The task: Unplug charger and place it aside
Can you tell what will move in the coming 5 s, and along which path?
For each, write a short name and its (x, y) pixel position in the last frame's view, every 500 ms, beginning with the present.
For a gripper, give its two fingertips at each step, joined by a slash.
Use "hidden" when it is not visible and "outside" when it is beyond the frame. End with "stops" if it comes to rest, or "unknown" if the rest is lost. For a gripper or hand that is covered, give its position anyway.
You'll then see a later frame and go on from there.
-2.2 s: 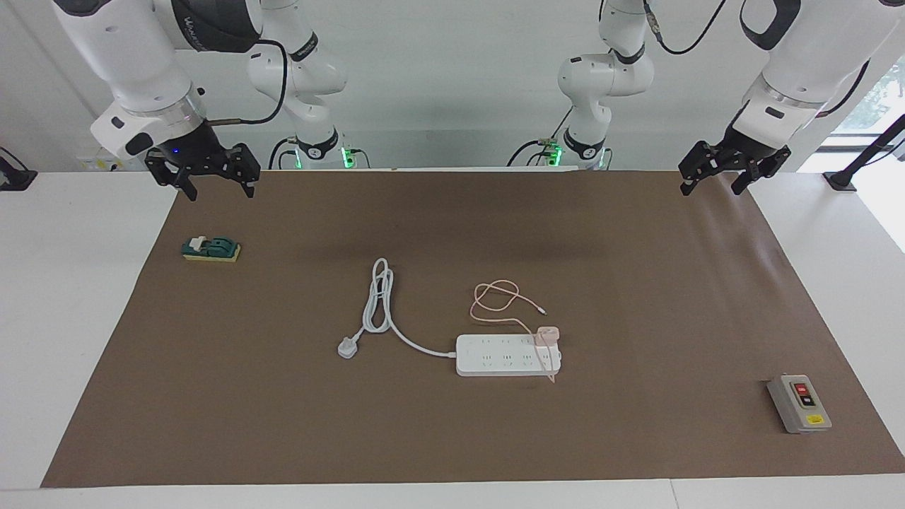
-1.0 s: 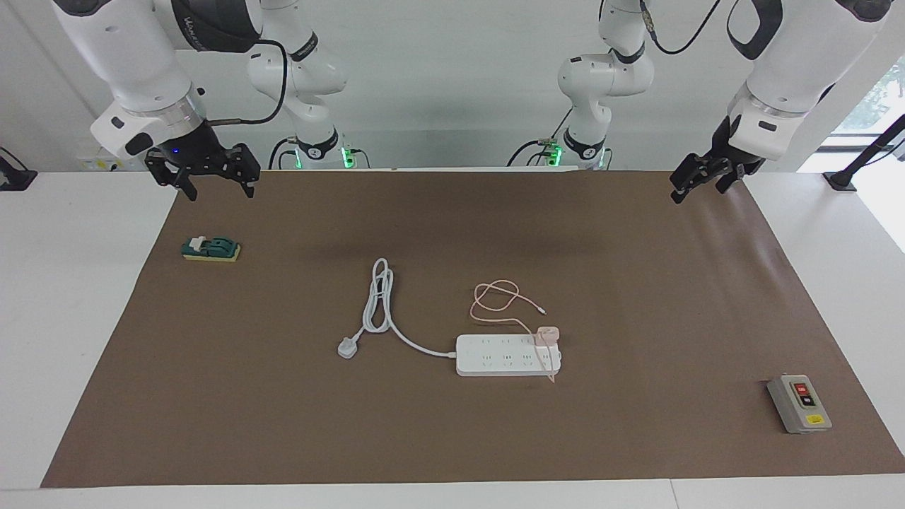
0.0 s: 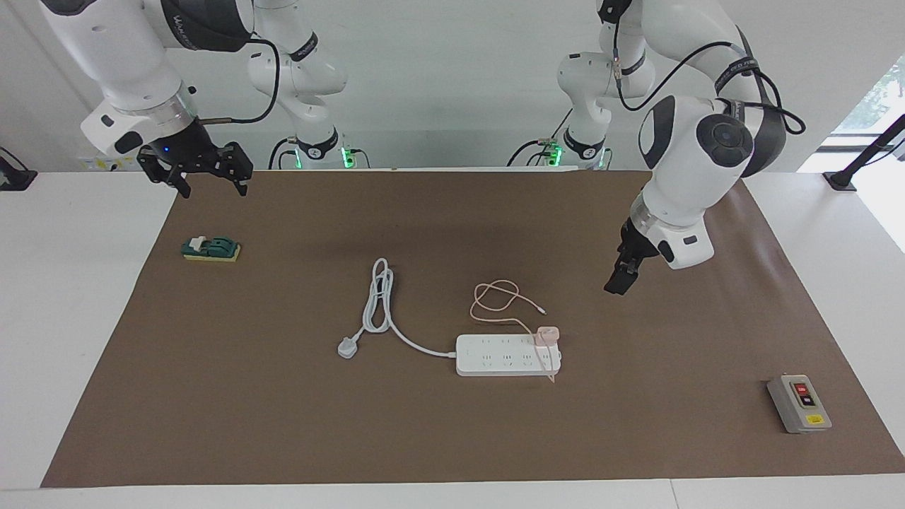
robot's left gripper: (613, 287)/(624, 252) (586, 337)/(586, 298) (563, 346)/(561, 307) (564, 356)/(558, 317) (556, 355)/(551, 317) (553, 354)/(548, 319) stops
robot's right gripper: (190, 194)/(243, 192) (182, 198)/(235, 196) (195, 204)/(240, 216) (227, 208)/(249, 236) (285, 244)/(290, 281) (364, 292)/(363, 333) (427, 321)/(427, 364) (456, 314)/(462, 354) (468, 318)/(477, 356) (467, 330)/(475, 368) (467, 330)/(476, 368)

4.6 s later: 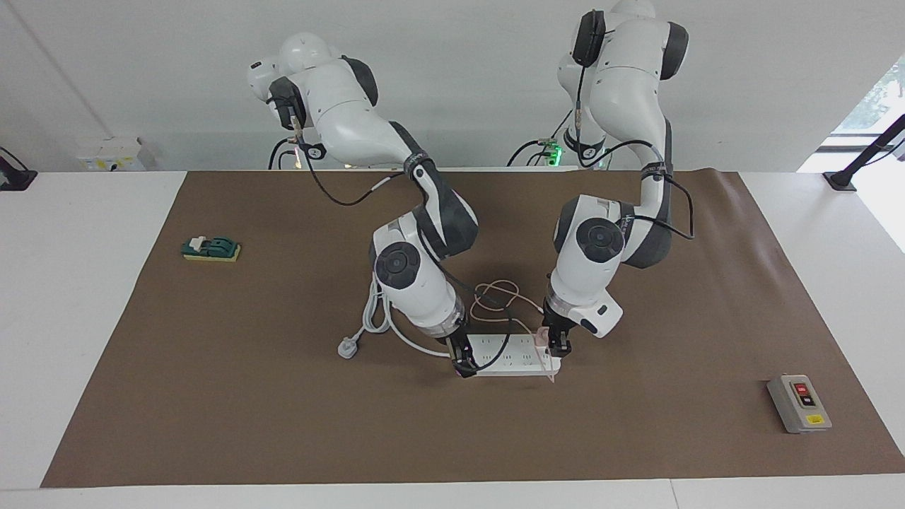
pink charger with cable: (547, 335) (547, 335) (547, 335) (547, 335) (547, 335) (547, 335) (547, 335) (547, 335) (548, 331) (646, 284) (707, 264)
robot's left gripper: (553, 352)/(549, 327) (553, 350)/(549, 325) (552, 345)/(550, 332) (552, 345)/(550, 332) (552, 345)/(550, 332) (552, 345)/(550, 333) (552, 345)/(550, 332) (552, 345)/(550, 332) (569, 334)/(567, 321) (653, 291)/(652, 278) (739, 269)/(741, 257)

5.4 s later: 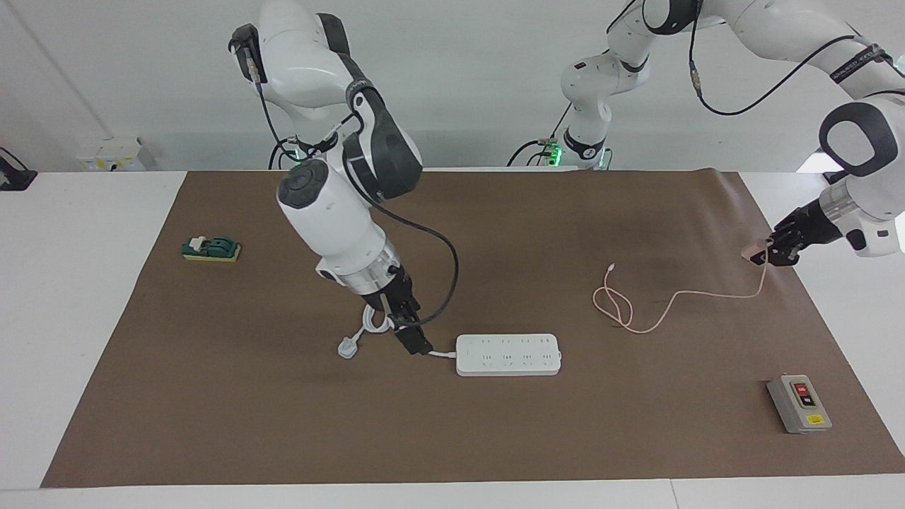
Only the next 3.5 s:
pink charger with cable: (752, 252) (706, 266) (670, 302) (666, 314) stops
robot's left gripper: (750, 261)/(753, 251) (693, 279)/(698, 271) (691, 284)/(708, 262) (698, 279)/(724, 259) (683, 248)/(722, 238) (666, 197)/(710, 192) stops
robot's right gripper: (412, 311)/(424, 348) (304, 273)/(330, 300) (250, 237)/(294, 252) (216, 211)/(264, 217) (204, 197)/(252, 204) (203, 194)/(251, 201) (195, 194)/(245, 200) (189, 200)/(241, 201)

